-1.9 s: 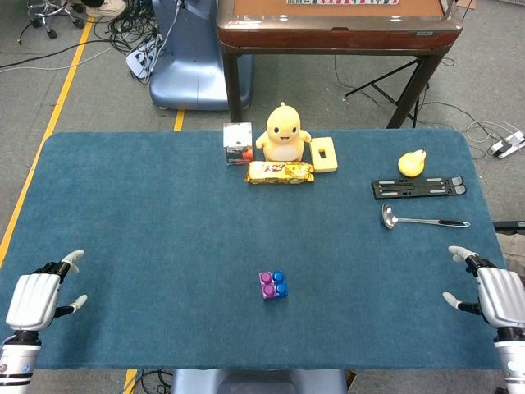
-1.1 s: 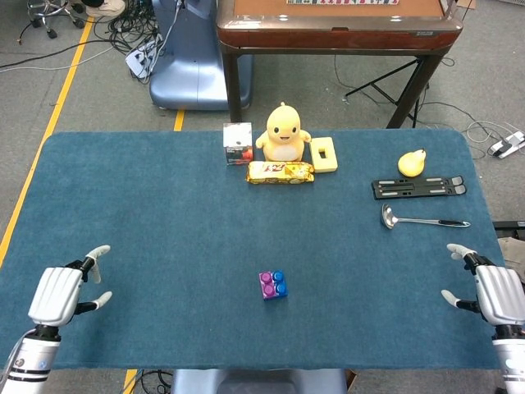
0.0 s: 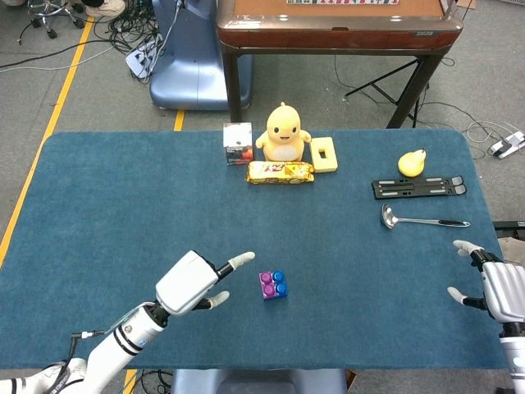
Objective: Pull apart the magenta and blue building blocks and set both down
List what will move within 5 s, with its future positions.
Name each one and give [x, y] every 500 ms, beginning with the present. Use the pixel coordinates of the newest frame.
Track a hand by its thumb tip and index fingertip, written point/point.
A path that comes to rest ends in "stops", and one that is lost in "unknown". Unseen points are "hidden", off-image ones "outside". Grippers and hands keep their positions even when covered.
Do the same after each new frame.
magenta building block: [267, 285] [267, 285] [267, 285] [267, 285] [267, 285] [267, 285] [267, 285] [266, 284] [262, 285] [248, 292] [240, 295]
blue building block: [274, 286] [274, 286] [274, 286] [274, 286] [274, 286] [274, 286] [274, 286] [274, 285] [273, 285] [262, 287] [250, 291]
left robot hand: [227, 294]/[253, 254] [249, 296]/[279, 268] [259, 295]/[291, 280] [261, 295]/[294, 290] [262, 295]/[293, 290] [262, 294]/[290, 290] [262, 294]/[287, 291] [259, 295]/[279, 290] [254, 296]/[273, 290] [243, 296]/[261, 289] [229, 292]/[245, 285]
right robot hand: [449, 289]/[454, 243] [446, 287]/[451, 241] [445, 288]/[450, 242] [445, 291]/[450, 245] [445, 291]/[450, 245] [445, 291]/[449, 246] [445, 292]/[450, 248] [442, 292]/[446, 248] [440, 292]/[444, 248] [438, 291]/[442, 247] [436, 288]/[441, 244]

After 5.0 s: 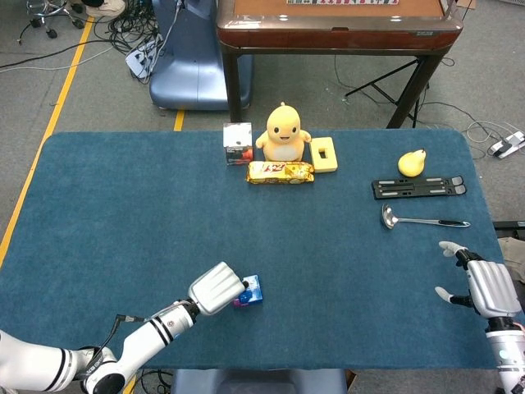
left robot hand: [229, 292]/[245, 285] [214, 282]/[231, 259] [182, 281]/[201, 237] [161, 285]/[174, 233] [156, 286]/[167, 235] [156, 289]/[168, 237] [157, 292]/[169, 240] [157, 294]/[169, 243] stops
right robot hand: [436, 288]/[441, 244] [421, 281]/[425, 236] [371, 275]/[368, 230] [328, 277]/[318, 232] [300, 287]/[286, 245] [287, 300]/[272, 257] [275, 305]/[259, 262] [270, 303]/[257, 249] [264, 306]/[252, 253] [261, 307]/[248, 258] [258, 306]/[246, 263]

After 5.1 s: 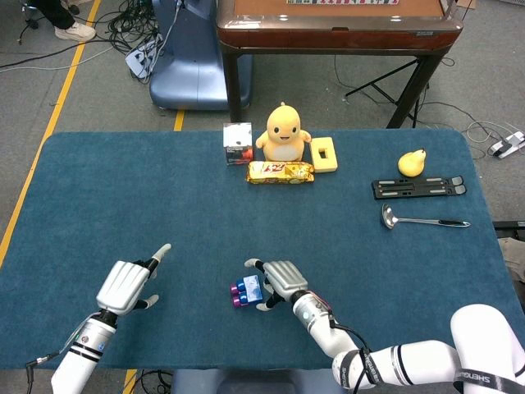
magenta building block: [239, 295] [239, 295] [236, 293] [240, 282] [254, 256] [259, 241] [253, 232] [247, 231] [243, 234] [241, 236] [239, 236]
blue building block: [250, 291] [250, 291] [247, 287] [252, 277] [268, 253] [275, 239] [269, 231] [262, 228] [259, 230] [257, 233] [254, 233]
left robot hand: [157, 296]/[170, 245] [157, 298]/[170, 247] [157, 299]/[171, 248] [162, 295]/[175, 245] [182, 287]/[190, 236] [205, 271]/[206, 223] [222, 267]/[220, 220] [229, 261]/[224, 214] [227, 257]/[219, 209] [229, 257]/[219, 210] [235, 258]/[226, 212]
right robot hand: [258, 306]/[245, 263] [255, 304]/[245, 272] [253, 300]/[244, 271] [258, 291]/[249, 261] [272, 269]/[266, 236] [279, 255]/[273, 221] [273, 247]/[267, 212] [266, 245]/[261, 210] [263, 247]/[257, 213] [261, 249]/[255, 214] [258, 250]/[252, 215]

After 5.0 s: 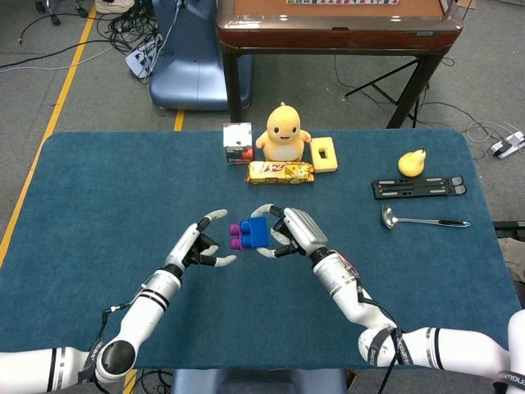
magenta building block: [239, 236] [238, 238] [236, 238] [235, 237] [235, 238] [235, 238] [234, 239] [234, 238] [232, 237] [227, 239] [223, 255]
blue building block: [254, 233] [253, 235] [252, 235] [251, 234] [250, 235] [250, 235] [250, 235] [251, 236] [254, 236] [262, 237] [278, 243]
left robot hand: [235, 258]/[226, 212] [234, 258]/[223, 213] [240, 258]/[230, 213] [241, 259]/[231, 213] [241, 257]/[234, 217] [241, 256]/[234, 219] [240, 255]/[235, 222] [240, 254]/[233, 223] [238, 252]/[230, 222] [233, 254]/[225, 224] [226, 270]/[222, 241]
right robot hand: [258, 250]/[252, 215] [257, 251]/[250, 217] [256, 250]/[249, 217] [255, 250]/[249, 217] [253, 250]/[248, 217] [253, 250]/[248, 217] [253, 251]/[248, 218] [255, 251]/[249, 218] [258, 251]/[253, 218] [267, 253]/[262, 220] [282, 258]/[276, 227]

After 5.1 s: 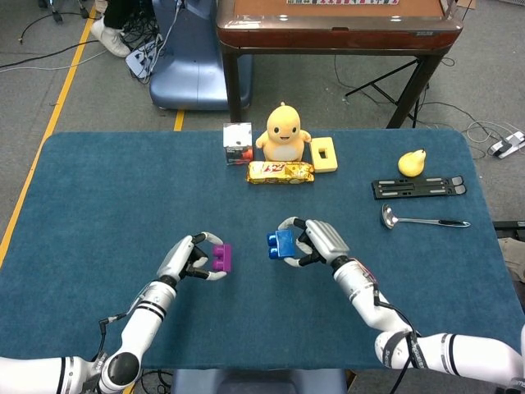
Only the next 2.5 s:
magenta building block: [222, 258] [225, 275] [223, 280] stops
blue building block: [281, 244] [287, 252] [294, 257] [299, 259] stops
left robot hand: [225, 273]/[221, 244] [224, 290]/[226, 259] [221, 295]/[225, 264] [218, 295]/[223, 257] [200, 284]/[203, 239] [152, 271]/[149, 220]
right robot hand: [285, 259]/[279, 228] [292, 266]/[286, 236] [295, 268]/[287, 233] [299, 267]/[290, 225] [325, 263]/[319, 216] [369, 269]/[364, 218]

